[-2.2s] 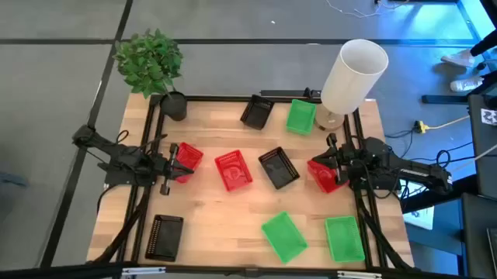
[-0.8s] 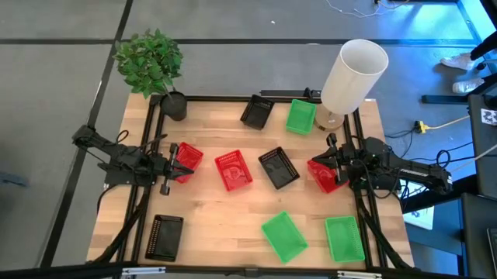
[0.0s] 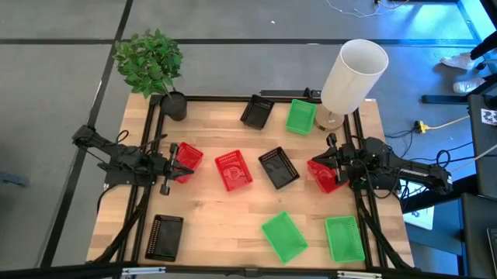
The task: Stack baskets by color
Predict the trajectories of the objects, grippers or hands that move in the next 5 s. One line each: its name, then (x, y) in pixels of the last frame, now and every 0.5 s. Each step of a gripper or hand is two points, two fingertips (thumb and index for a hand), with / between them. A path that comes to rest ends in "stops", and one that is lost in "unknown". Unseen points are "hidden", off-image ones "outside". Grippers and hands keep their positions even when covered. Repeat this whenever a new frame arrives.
black plastic basket: (279, 167) (279, 167) (279, 167) (279, 167) (279, 167) (279, 167) (279, 167) (279, 167) (279, 167) (278, 167) (271, 158)
robot's left gripper: (194, 173)/(194, 173) (194, 173)/(194, 173) (194, 172)/(194, 173) (191, 158)/(191, 158) (191, 148)/(191, 148) (191, 150)/(191, 150) stops
robot's right gripper: (312, 160)/(312, 159) (312, 157)/(312, 156) (312, 153)/(312, 153) (317, 144)/(317, 144) (310, 138)/(311, 137) (300, 143)/(304, 139) (292, 149)/(298, 146) (287, 157)/(293, 154) (286, 161)/(292, 157) (285, 162)/(286, 161) (270, 153)/(270, 153)

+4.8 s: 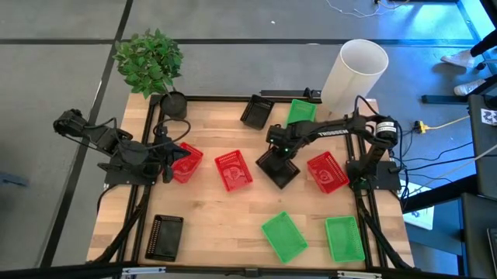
black plastic basket: (278, 167) (261, 145) (262, 115) (254, 104) (254, 93) (254, 92) (254, 99) (254, 105) (254, 108) stops
robot's left gripper: (191, 154)/(191, 154) (191, 154)/(191, 154) (191, 154)/(191, 154) (191, 154)/(191, 154) (191, 150)/(191, 150) (190, 139)/(190, 139) (190, 134)/(190, 134) stops
robot's right gripper: (281, 159)/(281, 159) (258, 132)/(258, 132) (257, 101)/(257, 101) (251, 92)/(251, 92) (262, 92)/(262, 92) (263, 92)/(263, 92) (265, 96)/(265, 96) (264, 108)/(264, 108) (265, 110)/(265, 110) stops

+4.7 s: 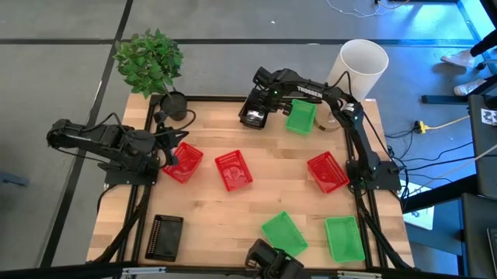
robot's left gripper: (189, 132)/(189, 132) (189, 132)/(189, 132) (189, 132)/(189, 132) (189, 132)/(189, 132) (189, 132)/(189, 132) (189, 132)/(189, 132) (189, 132)/(189, 132) (189, 133)/(189, 133) (189, 156)/(189, 156) (173, 167)/(173, 167) (154, 197)/(154, 197)
robot's right gripper: (265, 111)/(266, 112) (266, 110)/(267, 110) (267, 110)/(269, 110) (265, 107)/(267, 107) (264, 107)/(267, 107) (264, 108)/(266, 109) (262, 103)/(264, 103) (244, 115)/(246, 114) (228, 159)/(228, 157) (245, 197)/(245, 194) (249, 191)/(249, 188)

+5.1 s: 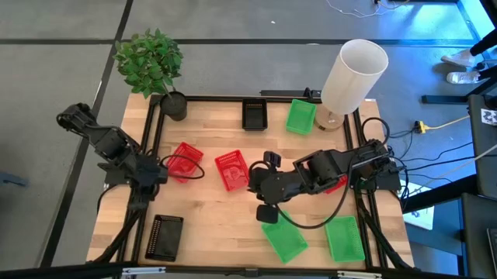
robot's left gripper: (154, 200)/(154, 201) (152, 204)/(151, 205) (157, 203)/(157, 205) (163, 198)/(162, 200) (167, 194)/(167, 196) (168, 193)/(168, 195) (166, 191)/(166, 193) (166, 187)/(167, 197) (170, 203)/(168, 214) (174, 207)/(171, 218) (177, 209)/(174, 219)

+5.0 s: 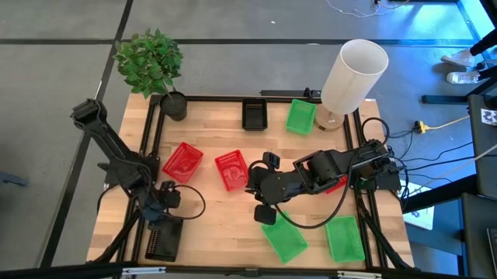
black plastic basket: (165, 238) (165, 236) (166, 235) (183, 222) (210, 174) (231, 138) (249, 109) (255, 107) (254, 110) stops
hand on the left: outside outside outside outside outside outside (218, 271)/(217, 261) (231, 257)/(229, 247) (234, 253)/(232, 242) (231, 259)/(230, 248) (231, 260)/(230, 250)
robot's left gripper: (177, 209)/(174, 219) (177, 207)/(174, 215) (178, 218)/(178, 218) (194, 200)/(194, 200) (214, 152)/(214, 152) (234, 111)/(234, 111) (255, 87)/(255, 87) (260, 93)/(260, 93) stops
robot's right gripper: (246, 192)/(247, 188) (246, 192)/(246, 188) (246, 192)/(246, 188) (245, 191)/(246, 188) (262, 162)/(264, 159) (271, 130)/(273, 127) (275, 113)/(278, 111) (278, 109)/(280, 107) (278, 109)/(280, 107) (278, 109)/(280, 107) (271, 109)/(274, 107)

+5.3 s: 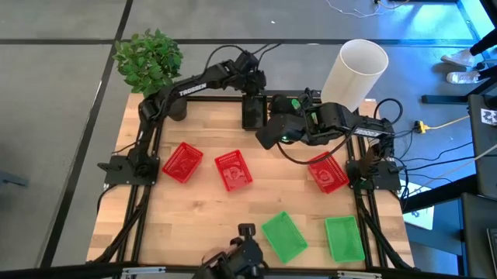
robot's left gripper: (262, 90)/(262, 90) (260, 93)/(260, 93) (260, 87)/(260, 87) (243, 92)/(243, 92) (219, 118)/(219, 118) (197, 137)/(197, 137) (190, 155)/(190, 155) (184, 164)/(184, 164) stops
robot's right gripper: (269, 114)/(271, 112) (269, 114)/(271, 112) (267, 120)/(269, 118) (265, 133)/(267, 131) (270, 139)/(272, 138) (279, 176)/(280, 176) (286, 206)/(286, 205) (279, 221)/(280, 217) (278, 224)/(274, 213) (276, 224)/(272, 214) (273, 222)/(269, 213)

